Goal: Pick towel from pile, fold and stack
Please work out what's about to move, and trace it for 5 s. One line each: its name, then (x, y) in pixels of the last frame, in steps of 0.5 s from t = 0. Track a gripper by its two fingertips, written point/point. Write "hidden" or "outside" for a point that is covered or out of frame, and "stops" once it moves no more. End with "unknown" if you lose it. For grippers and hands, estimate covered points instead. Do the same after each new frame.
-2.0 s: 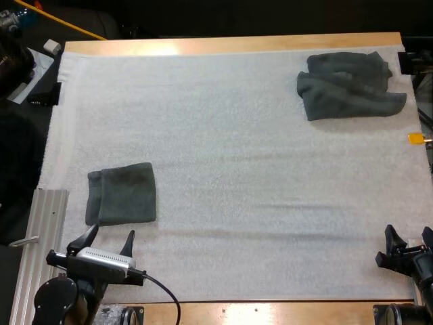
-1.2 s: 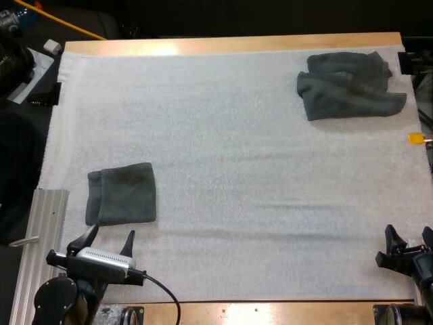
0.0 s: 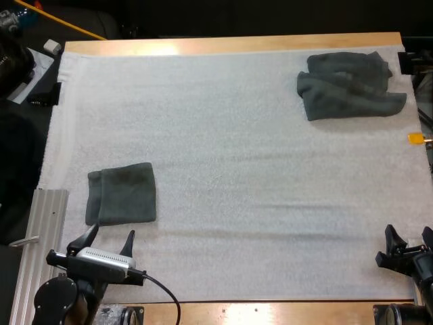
left gripper: (97, 225)/(133, 231) (97, 225)/(133, 231) (98, 225)/(134, 231) (102, 224)/(138, 232) (103, 223)/(139, 232) (103, 223)/(139, 232) (103, 223)/(139, 232) (103, 223)/(139, 232) (103, 223)/(139, 232) (106, 219)/(142, 230) (118, 214)/(153, 231)
right gripper: (389, 225)/(426, 227) (389, 225)/(426, 227) (389, 225)/(426, 227) (390, 224)/(427, 227) (390, 224)/(428, 227) (390, 224)/(428, 227) (390, 224)/(428, 227) (390, 224)/(428, 227) (391, 224)/(428, 226) (393, 220)/(430, 221) (386, 201)/(423, 199)

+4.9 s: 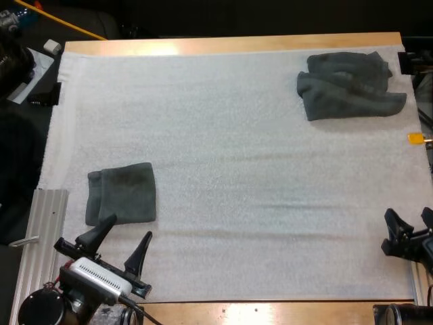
left gripper: (115, 216)/(150, 232) (131, 204)/(164, 227) (135, 202)/(166, 225) stops
right gripper: (388, 209)/(426, 208) (378, 167)/(411, 165) (373, 118)/(392, 122) (347, 100)/(361, 97) (324, 91)/(335, 86) (314, 95)/(326, 93) (308, 98)/(322, 96) (306, 95)/(321, 95) (302, 99)/(316, 98) (295, 108)/(307, 106) (296, 108)/(300, 108)

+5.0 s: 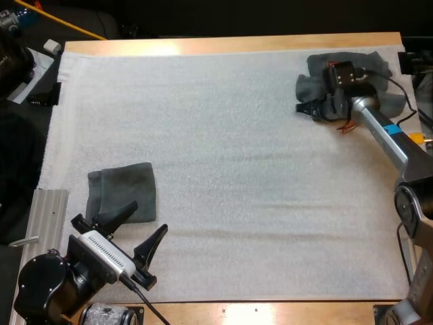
dark gray towel: (342, 99) (333, 79) (322, 88) (283, 135) (259, 180) (258, 205) (258, 205) (258, 205) (258, 205) (257, 204) (270, 180)
left gripper: (137, 202)/(166, 225) (137, 202)/(166, 225) (137, 202)/(167, 225) (137, 203)/(167, 226) (138, 204)/(167, 227) (139, 207)/(168, 230) (140, 213)/(169, 235) (143, 221)/(170, 241) (145, 228)/(172, 247) (146, 233)/(173, 251) (147, 233)/(173, 251)
right gripper: (296, 108)/(300, 108) (300, 91)/(304, 91) (303, 108)/(306, 110) (271, 165)/(274, 166) (251, 200)/(255, 194) (258, 202)/(264, 185) (270, 205)/(278, 188) (265, 214)/(274, 198) (260, 222)/(269, 207) (257, 221)/(263, 213) (263, 189)/(265, 186)

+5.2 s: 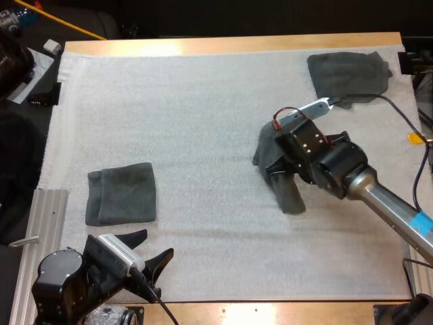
dark gray towel: (279, 165) (264, 181) (264, 181) (264, 181) (264, 181) (266, 173) (269, 165) (269, 161) (261, 172) (254, 172) (254, 172)
right gripper: (267, 171)/(269, 169) (264, 177)/(275, 161) (275, 188)/(285, 173) (269, 200)/(282, 193) (263, 211)/(279, 213) (259, 191)/(271, 193) (255, 171)/(262, 172) (249, 161)/(252, 162) (234, 184)/(239, 183) (239, 183)/(250, 176) (257, 197)/(269, 192)

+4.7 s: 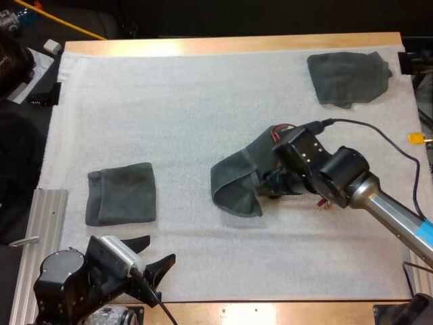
dark gray towel: (254, 172) (254, 172) (254, 172) (254, 172) (254, 170) (253, 168) (248, 176) (241, 190) stops
left gripper: (150, 239)/(175, 257) (151, 240)/(176, 258) (151, 240)/(176, 258) (151, 242)/(176, 260) (151, 244)/(176, 261) (151, 244)/(176, 261) (151, 244)/(176, 261) (151, 244)/(176, 261) (151, 244)/(176, 261) (152, 245)/(177, 263) (154, 247)/(178, 265)
right gripper: (255, 190)/(266, 183) (259, 202)/(271, 198) (252, 207)/(264, 207) (244, 204)/(250, 206) (238, 199)/(242, 200) (238, 180)/(242, 181) (246, 176)/(250, 177) (265, 206)/(271, 202) (284, 211)/(296, 199) (295, 216)/(308, 207) (298, 209)/(311, 208)

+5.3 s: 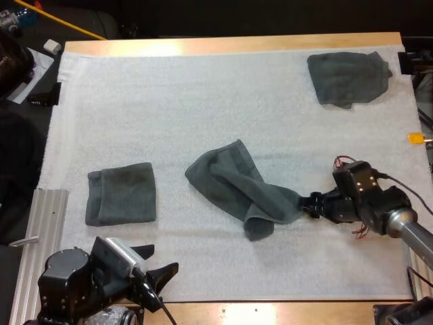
dark gray towel: (242, 190) (242, 190) (243, 190) (245, 190) (253, 193) (262, 196) (266, 198) stops
left gripper: (154, 248)/(178, 266) (154, 250)/(178, 267) (155, 250)/(179, 268) (157, 251)/(180, 269) (176, 247)/(197, 265) (199, 242)/(219, 260) (231, 242)/(247, 255) (249, 240)/(262, 243) (258, 235)/(269, 235) (259, 241)/(268, 240) (260, 244)/(263, 242)
right gripper: (300, 202)/(312, 205) (294, 202)/(306, 204) (295, 202)/(303, 204) (296, 202)/(300, 204) (302, 210)/(306, 211) (310, 219)/(314, 220) (313, 223)/(316, 225) stops

